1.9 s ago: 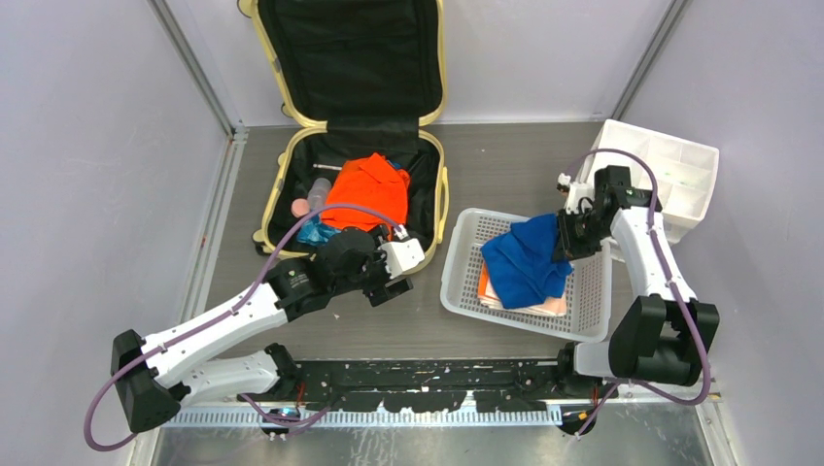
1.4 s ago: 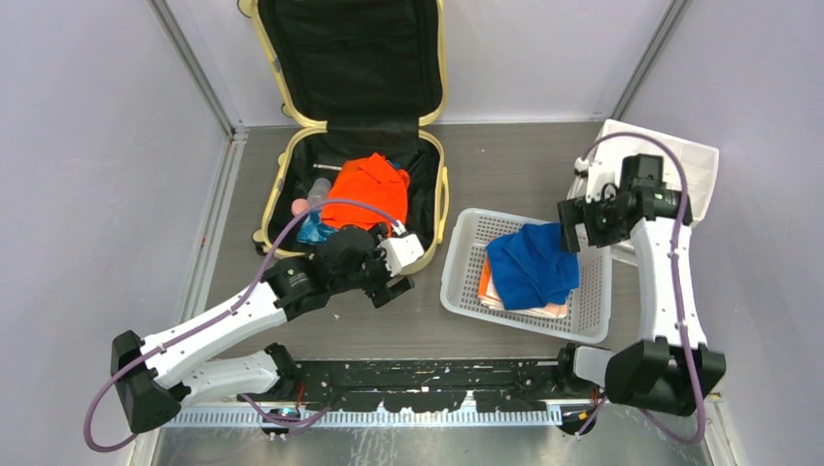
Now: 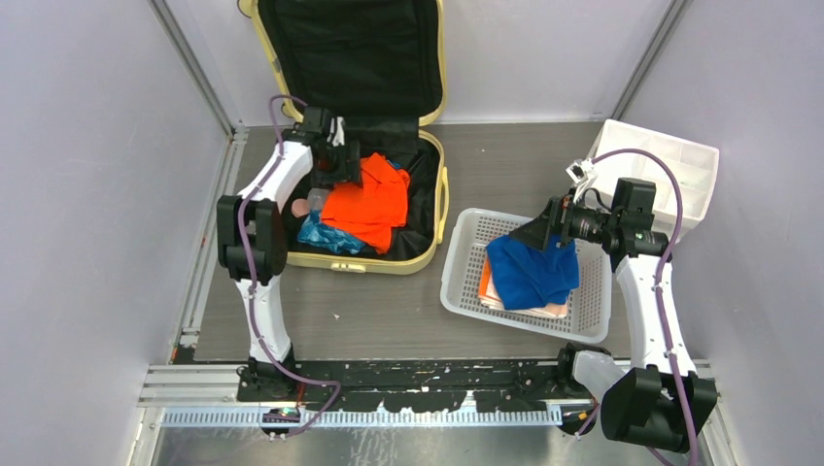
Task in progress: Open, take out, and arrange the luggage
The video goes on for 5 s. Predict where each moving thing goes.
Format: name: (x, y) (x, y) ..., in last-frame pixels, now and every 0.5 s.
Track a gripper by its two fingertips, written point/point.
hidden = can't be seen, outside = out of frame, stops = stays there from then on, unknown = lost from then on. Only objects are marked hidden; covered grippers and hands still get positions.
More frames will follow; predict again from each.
robot's left gripper: (333, 188)/(361, 184) (330, 195)/(359, 193) (340, 197)/(355, 195) (347, 186)/(365, 180) (346, 199)/(363, 190) (354, 189)/(358, 187) (352, 186)/(366, 177) (358, 178)/(369, 172) (360, 188)/(368, 183) (362, 181)/(364, 180) (368, 165)/(370, 166)

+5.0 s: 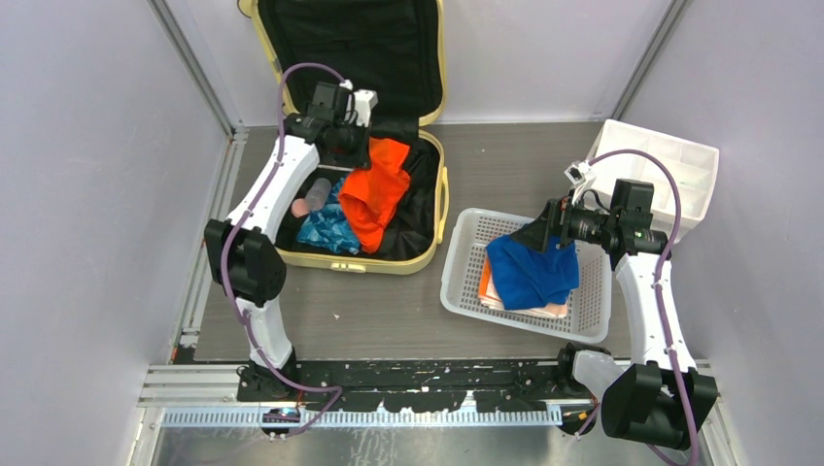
orange garment: (375, 192) (377, 187) (391, 188) (410, 214) (428, 240) (436, 251) (472, 258) (508, 279) (532, 275) (529, 262) (529, 261)
robot's left gripper: (369, 165)/(371, 166) (374, 160)/(376, 161) (386, 166)/(387, 168) (411, 214)/(411, 216) (434, 222)/(434, 225) (436, 222)/(436, 224) (448, 227)/(448, 229) (494, 242)/(494, 244) (514, 240)/(514, 241) (504, 219)/(513, 230) (472, 195)/(488, 217)
robot's right gripper: (512, 235)/(530, 226) (512, 235)/(530, 226) (509, 247)/(520, 225) (482, 232)/(482, 191) (469, 258)/(470, 226) (465, 257)/(472, 233) (505, 246)/(506, 243) (545, 284)/(547, 281) (569, 267)/(571, 265) (569, 258)/(596, 248) (545, 240)/(567, 219)

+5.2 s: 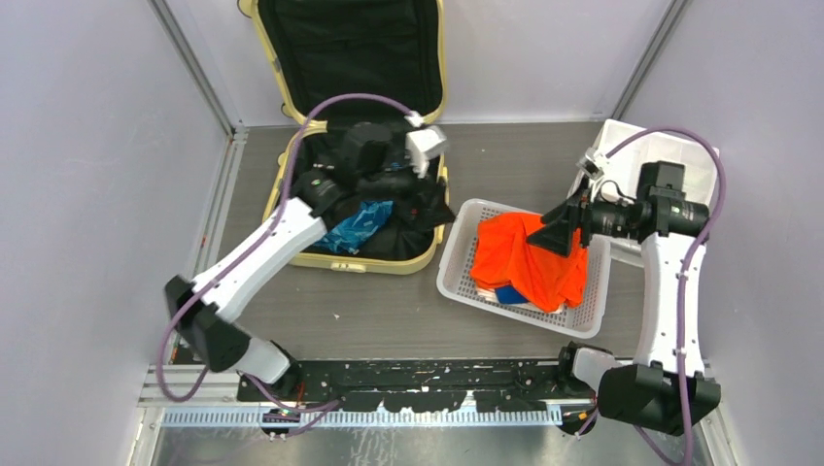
teal patterned garment: (353, 207) (353, 207) (352, 209) (350, 211) (350, 207) (349, 202) (348, 196) (350, 189) (352, 187) (354, 184) (354, 181)
robot's left gripper: (436, 189)/(456, 216) (329, 195)/(359, 199) (340, 203)/(369, 209) (357, 210)/(378, 222) (362, 199)/(364, 200) (359, 191)/(361, 192) (345, 161)/(346, 161) (349, 146)/(350, 146) (353, 139)/(354, 139) (353, 124)/(354, 124) (351, 114)/(351, 114)
robot's right gripper: (527, 238)/(539, 219) (501, 250)/(514, 233) (502, 251)/(517, 233) (502, 251)/(517, 233) (502, 251)/(517, 233) (502, 251)/(517, 234) (501, 251)/(517, 234) (501, 252)/(517, 235) (499, 254)/(512, 236) (437, 209)/(448, 188) (366, 172)/(383, 162)

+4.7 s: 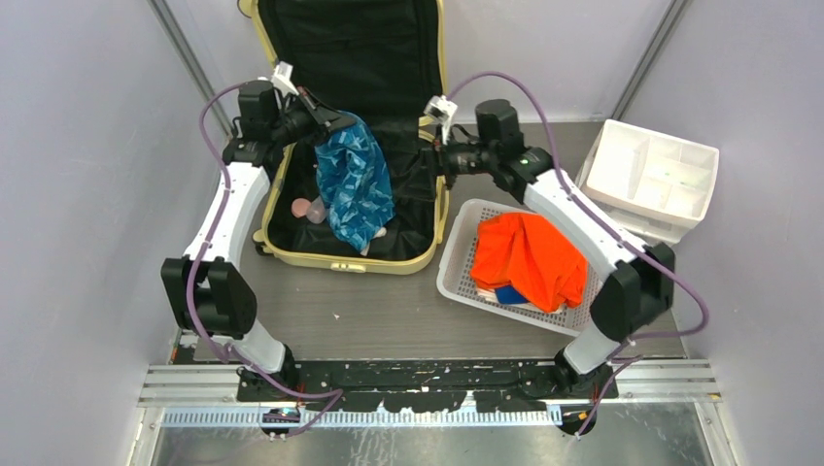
teal patterned garment: (354, 183) (354, 179) (357, 176) (363, 176) (369, 175) (395, 180) (415, 183) (425, 188) (441, 198) (456, 209) (456, 202)
robot's left gripper: (353, 120)/(353, 119) (350, 112)/(351, 111) (357, 108)/(357, 107) (371, 103)/(371, 102) (380, 100)/(380, 99) (367, 117)/(370, 100) (338, 166)/(357, 167) (348, 165)/(365, 189) (371, 164)/(382, 196) (428, 193)/(430, 221) (427, 187)/(427, 189)
robot's right gripper: (399, 192)/(412, 174) (357, 170)/(375, 161) (351, 157)/(369, 148) (354, 141)/(375, 128) (368, 136)/(370, 134) (406, 132)/(406, 131) (415, 156)/(415, 156) (416, 144)/(416, 144) (435, 137)/(435, 137) (452, 157)/(452, 156) (472, 158)/(472, 158)

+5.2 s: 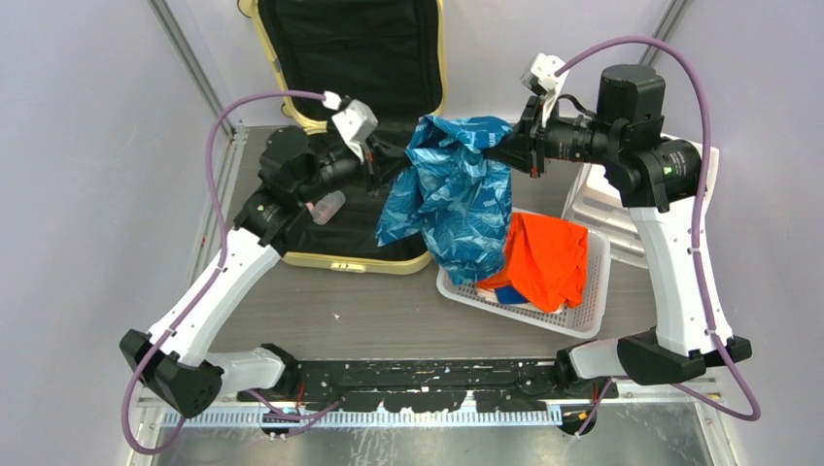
teal patterned garment: (453, 196) (472, 171) (471, 198) (489, 226) (518, 258) (528, 269) (531, 270) stops
robot's left gripper: (417, 157)/(417, 158) (458, 154)/(459, 155) (476, 173)/(476, 174) (509, 201)/(510, 201) (539, 239)/(539, 239) (533, 248)/(545, 254) (502, 238)/(511, 253) (513, 308)/(517, 312) (501, 282)/(505, 285) (488, 255)/(498, 266) (429, 230)/(445, 242)
robot's right gripper: (486, 150)/(486, 149) (493, 129)/(493, 129) (477, 153)/(477, 153) (518, 204)/(519, 204) (578, 242)/(581, 242) (590, 269)/(602, 268) (587, 258)/(620, 244) (564, 253)/(581, 249) (568, 277)/(574, 276) (574, 244)/(595, 234) (542, 248)/(557, 245)

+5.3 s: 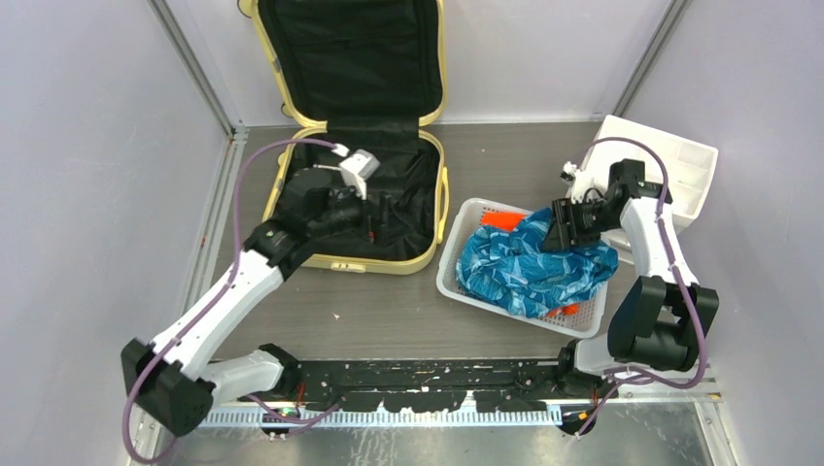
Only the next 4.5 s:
robot's left gripper: (388, 212)/(413, 228) (335, 213)/(369, 221) (316, 204)/(351, 217) (327, 203)/(360, 215) (346, 218)/(375, 226) (367, 166)/(392, 171) (366, 131)/(393, 133) (344, 155)/(375, 158) (341, 169)/(372, 172) (342, 184)/(371, 193)
robot's right gripper: (543, 247)/(559, 244) (529, 216)/(543, 207) (521, 228)/(533, 221) (521, 233)/(533, 226) (532, 235)/(545, 225) (547, 224)/(561, 213) (571, 188)/(589, 175) (597, 153)/(625, 150) (690, 149)/(726, 156) (584, 135)/(610, 138)

